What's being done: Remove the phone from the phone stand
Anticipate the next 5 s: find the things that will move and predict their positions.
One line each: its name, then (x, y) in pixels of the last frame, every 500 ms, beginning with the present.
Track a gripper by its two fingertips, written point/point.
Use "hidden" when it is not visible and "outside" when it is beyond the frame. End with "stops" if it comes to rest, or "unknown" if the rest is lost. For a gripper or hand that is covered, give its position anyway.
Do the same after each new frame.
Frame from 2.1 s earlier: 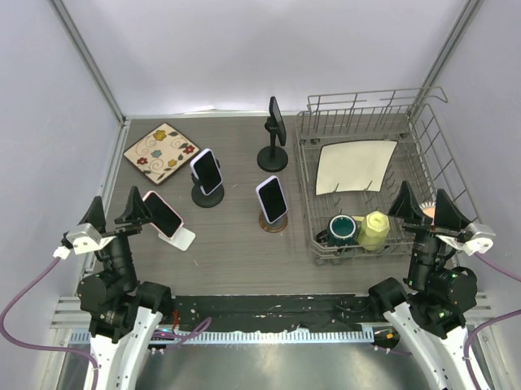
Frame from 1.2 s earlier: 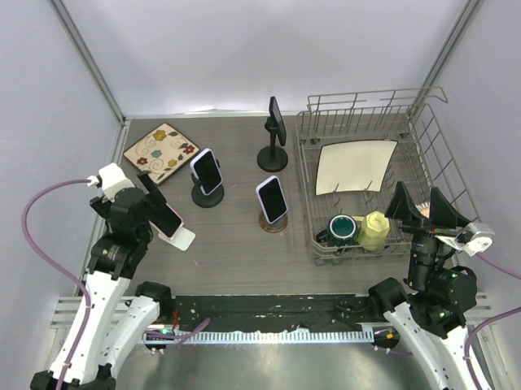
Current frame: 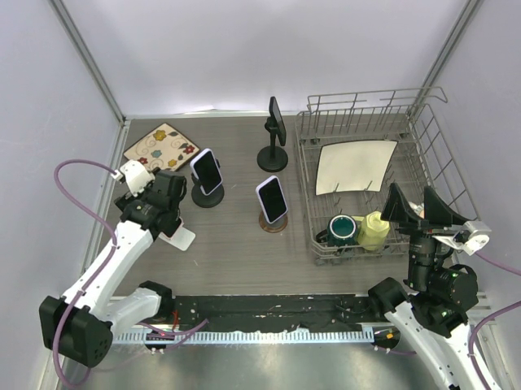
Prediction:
pink-cased phone: (163, 214) (163, 214) hidden hidden (156, 188) (150, 192) (139, 199) (134, 208) stops
robot's left gripper: (135, 211)/(159, 190) (136, 211)/(159, 190) (138, 215)/(160, 193) (141, 213)/(159, 195) (137, 202)/(157, 184) (116, 159)/(143, 146) (108, 179)/(132, 172) (118, 197)/(141, 195) (121, 201)/(143, 200) (119, 200)/(144, 200) (118, 198)/(145, 197)
robot's right gripper: (393, 182)/(426, 184) (392, 182)/(425, 184) (392, 182)/(424, 184) (392, 182)/(424, 184) (392, 182)/(424, 184) (389, 183)/(421, 184) (385, 184)/(417, 183) stops

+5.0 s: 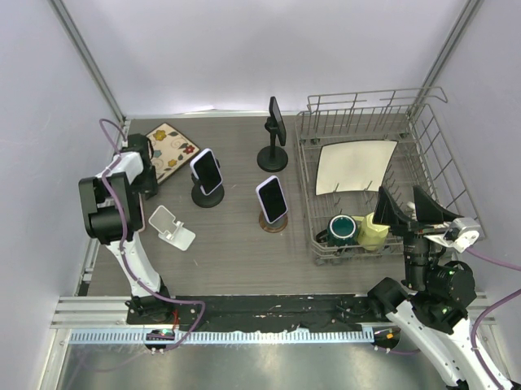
robot's left gripper: (118, 199)/(145, 198) (112, 176)/(141, 165) (140, 187)/(168, 176) (147, 215)/(173, 201) (152, 217)/(178, 203) (162, 217)/(188, 205) (154, 217)/(182, 206) (149, 214)/(178, 204) (152, 209)/(182, 202) (144, 210)/(173, 201) (166, 207)/(193, 201)
robot's right gripper: (381, 185)/(414, 184) (381, 185)/(414, 184) (381, 185)/(414, 184) (381, 185)/(414, 184) (381, 185)/(414, 184) (381, 185)/(414, 184) (347, 177)/(380, 168) (296, 185)/(322, 172) (297, 189)/(323, 174) (303, 197)/(328, 180) (305, 198)/(329, 181)

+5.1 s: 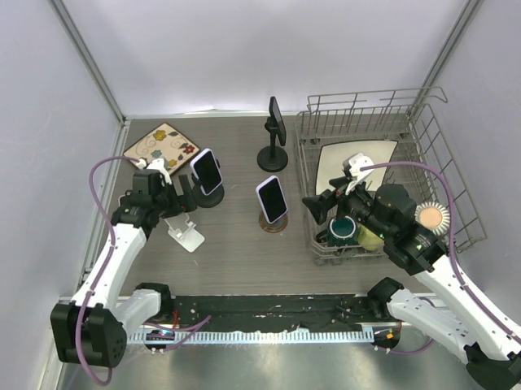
white folding phone stand: (183, 230) (194, 236) stops
lavender-cased phone: (272, 199) (272, 199) (272, 199) (272, 199) (272, 199) (272, 199) (272, 199) (275, 197) (280, 191) stops
robot's left gripper: (171, 208)/(197, 202) (182, 221)/(206, 212) (155, 215)/(183, 206) (150, 216)/(179, 207) (153, 217)/(181, 208) (155, 217)/(183, 208) (156, 217)/(184, 209) (161, 216)/(188, 208) (192, 201)/(218, 201) (238, 199)/(264, 216) (257, 191)/(277, 206)
robot's right gripper: (304, 199)/(329, 181) (302, 202)/(326, 183) (288, 201)/(310, 185) (272, 196)/(296, 182) (258, 187)/(283, 174) (255, 195)/(279, 182) (258, 199)/(280, 187) (264, 200)/(286, 187) (267, 186)/(291, 176) (269, 189)/(293, 182) (267, 190)/(290, 184)

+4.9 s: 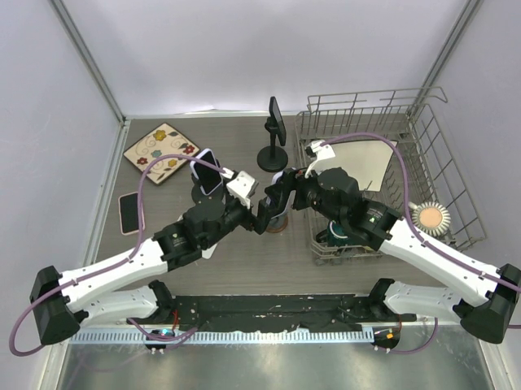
lavender-cased phone: (280, 193) (278, 195) (256, 190) (220, 181) (153, 180) (151, 193) (159, 202) (162, 207) (161, 213) (160, 216) (160, 218)
robot's left gripper: (255, 192)/(277, 207) (270, 198)/(275, 202) (266, 204)/(267, 205) (217, 188)/(219, 189) (147, 183)/(150, 182) (151, 197)/(153, 196) (158, 206)/(160, 205) (161, 212)/(165, 211) (151, 218)/(170, 210) (148, 223)/(173, 212) (140, 207)/(167, 196)
robot's right gripper: (268, 189)/(291, 184) (267, 190)/(290, 185) (264, 193)/(286, 186) (301, 176)/(330, 169) (318, 184)/(350, 176) (320, 189)/(352, 181) (320, 190)/(351, 182) (321, 190)/(352, 182) (322, 190)/(354, 183) (322, 191)/(353, 183) (298, 202)/(325, 189)

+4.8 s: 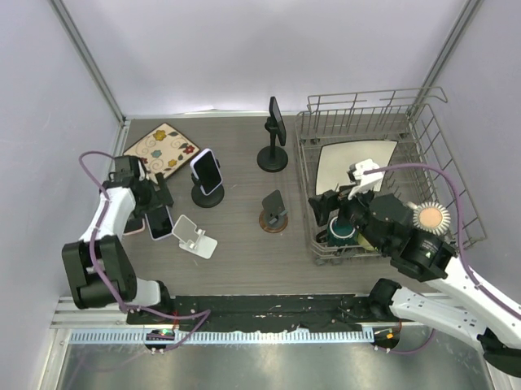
grey phone stand with wooden base: (274, 211) (274, 211) (274, 211) (274, 211) (270, 206) (259, 179) (254, 167) (250, 163) stops
robot's left gripper: (144, 216)/(170, 205) (141, 203)/(171, 196) (137, 201)/(168, 195) (138, 200)/(170, 196) (140, 200)/(172, 196) (144, 199)/(175, 197) (146, 199)/(177, 197) (145, 199)/(177, 197) (143, 199)/(175, 197) stops
robot's right gripper: (310, 199)/(338, 187) (272, 221)/(294, 207) (263, 242)/(284, 229) (263, 242)/(286, 232) (257, 236)/(280, 228) (252, 201)/(274, 196) (242, 179)/(262, 173) (249, 181)/(273, 173) (232, 233)/(251, 214) (211, 262)/(225, 239) (200, 255)/(213, 235)

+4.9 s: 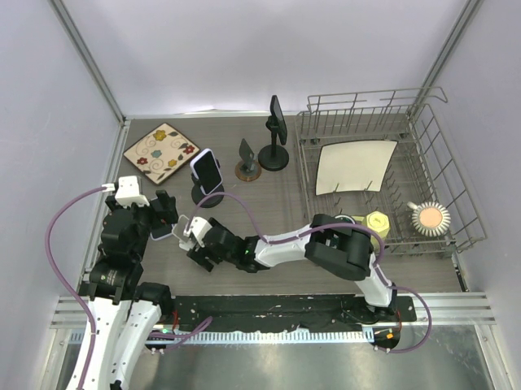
white folding phone stand: (194, 236) (216, 223) (238, 209) (247, 196) (251, 184) stops
lavender-cased phone: (206, 171) (206, 171) (206, 171) (206, 171) (206, 171) (206, 171) (206, 171) (210, 185) (233, 208) (246, 214) (248, 214)
black round-base phone stand: (208, 186) (208, 186) (208, 186) (208, 186) (208, 186) (208, 186) (208, 186) (209, 202) (227, 222) (238, 227) (239, 227)
robot's left gripper: (141, 200)/(173, 197) (141, 200)/(173, 197) (141, 200)/(173, 197) (142, 200)/(174, 197) (156, 197)/(187, 198) (177, 166)/(205, 170) (197, 161)/(212, 164) (205, 172)/(208, 173) (229, 199)/(232, 200) (245, 201)/(249, 202) (221, 189)/(251, 193)
robot's right gripper: (200, 256)/(214, 235) (209, 244)/(215, 237) (243, 229)/(250, 224) (256, 187)/(265, 184) (263, 189)/(279, 182) (278, 186)/(304, 176) (302, 190)/(329, 181) (303, 195)/(330, 186) (302, 197)/(329, 188) (300, 201)/(326, 191) (298, 206)/(324, 196)

